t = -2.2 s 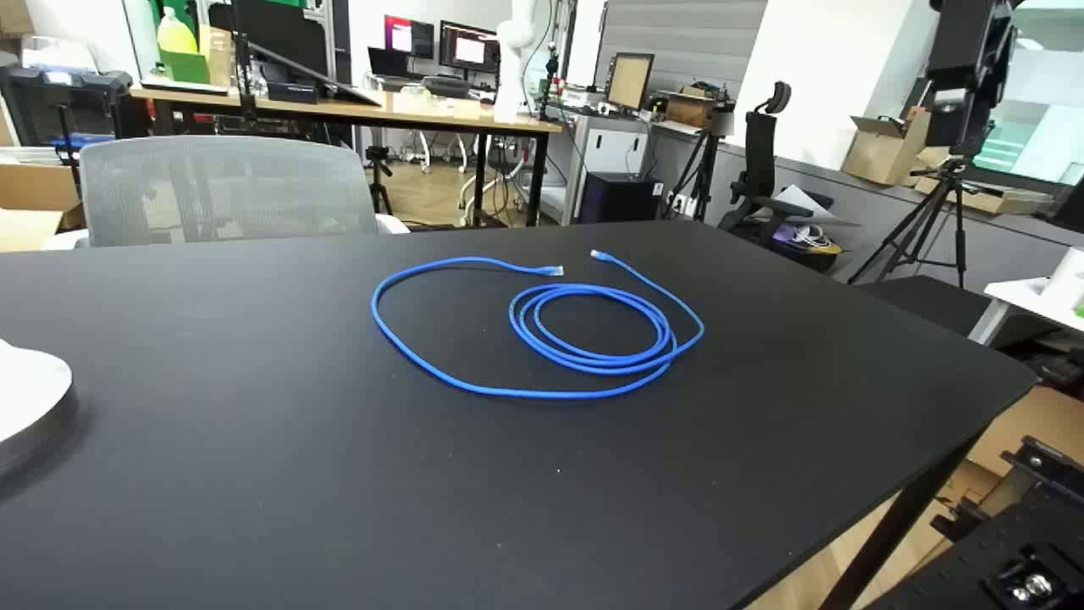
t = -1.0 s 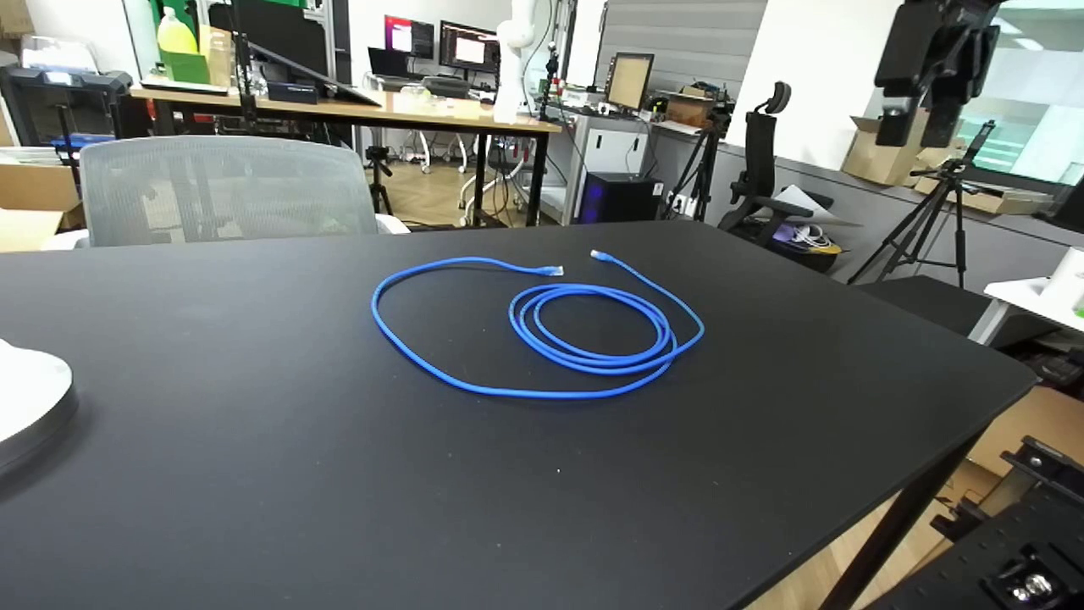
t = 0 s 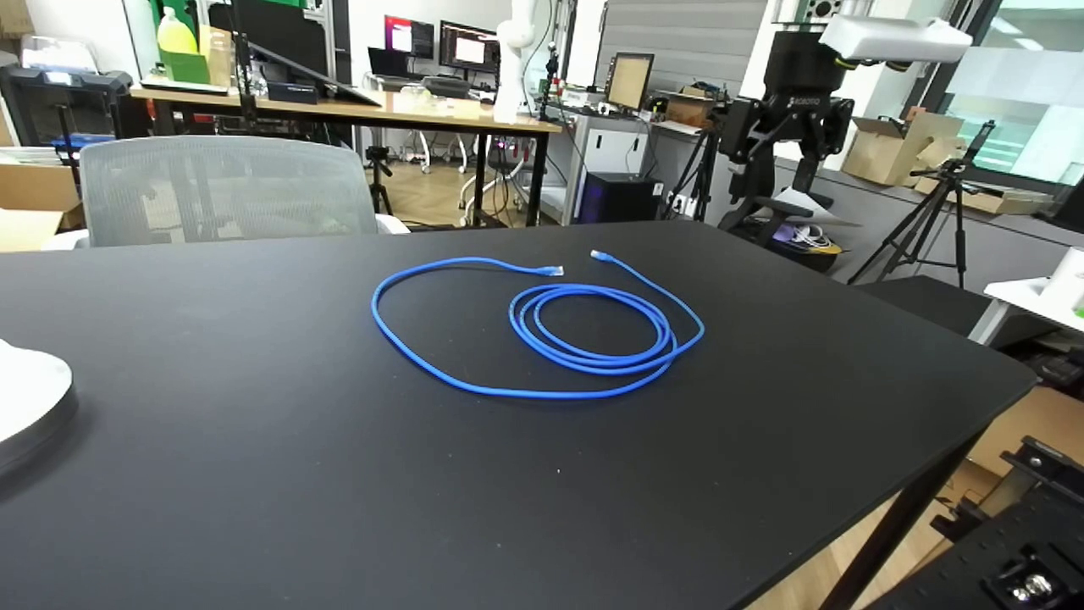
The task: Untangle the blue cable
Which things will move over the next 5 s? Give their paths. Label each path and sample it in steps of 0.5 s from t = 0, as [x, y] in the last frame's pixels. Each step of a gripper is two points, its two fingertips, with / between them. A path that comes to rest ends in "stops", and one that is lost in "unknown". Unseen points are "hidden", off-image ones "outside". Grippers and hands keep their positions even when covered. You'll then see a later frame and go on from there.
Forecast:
gripper: [797, 190]/[740, 195] [789, 216]/[729, 216] [772, 259]/[710, 255] [750, 277]/[691, 273] [726, 289]/[668, 285] [706, 300]/[674, 298] [691, 305]/[689, 305] [690, 301]/[688, 301] [706, 300]/[674, 298] [719, 300]/[667, 296] [703, 309]/[681, 307]

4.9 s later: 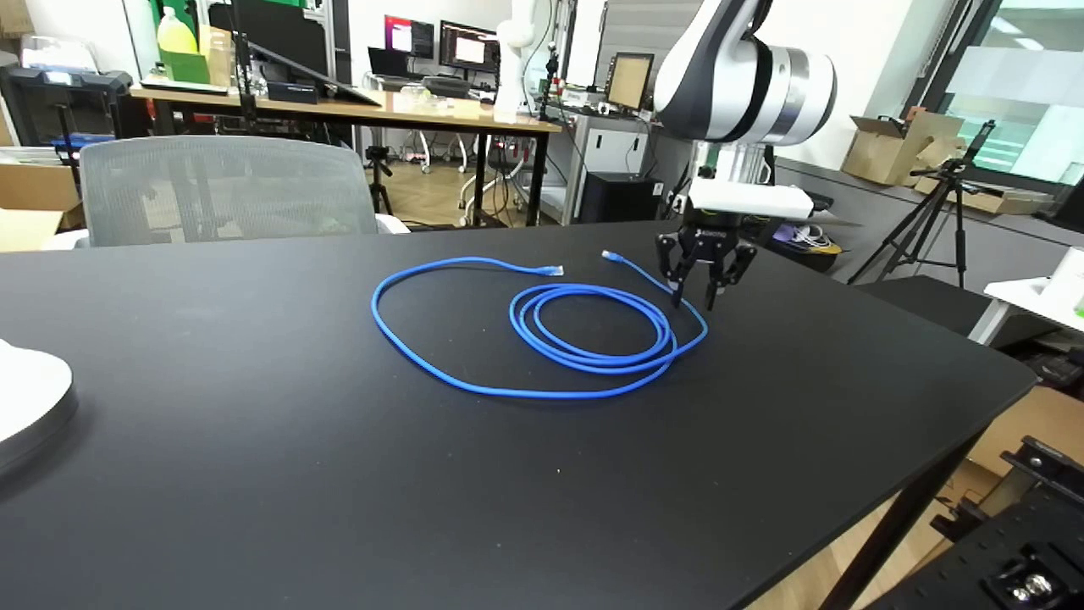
blue ethernet cable: [561, 329] [560, 326] [556, 313] [539, 298] [531, 290] [539, 292] [557, 295] [577, 296] [587, 298] stops
gripper: [707, 308]/[677, 305] [694, 308]/[690, 308] [670, 242]/[667, 241] [600, 159]/[596, 159] [545, 102]/[541, 101] [588, 147]/[584, 146] [645, 159]/[642, 158] [731, 158]/[728, 157] [796, 163]/[792, 161] [825, 211]/[821, 210] [841, 257]/[837, 255]

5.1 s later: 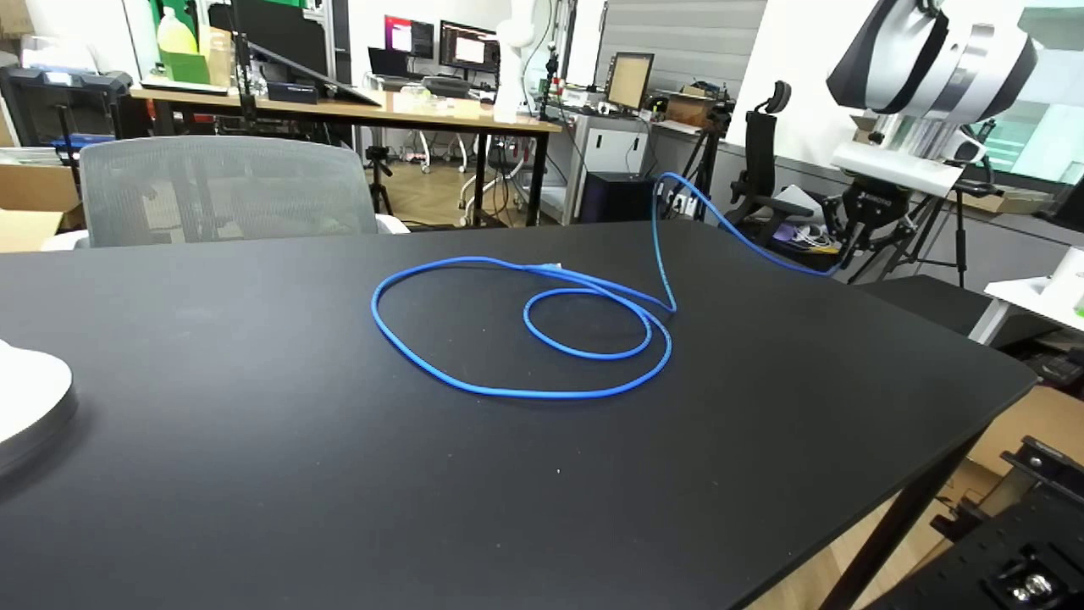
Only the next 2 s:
gripper: [843, 265]/[839, 264] [841, 282]/[836, 280] [854, 287]/[823, 274] [851, 230]/[797, 210] [839, 177]/[780, 160]

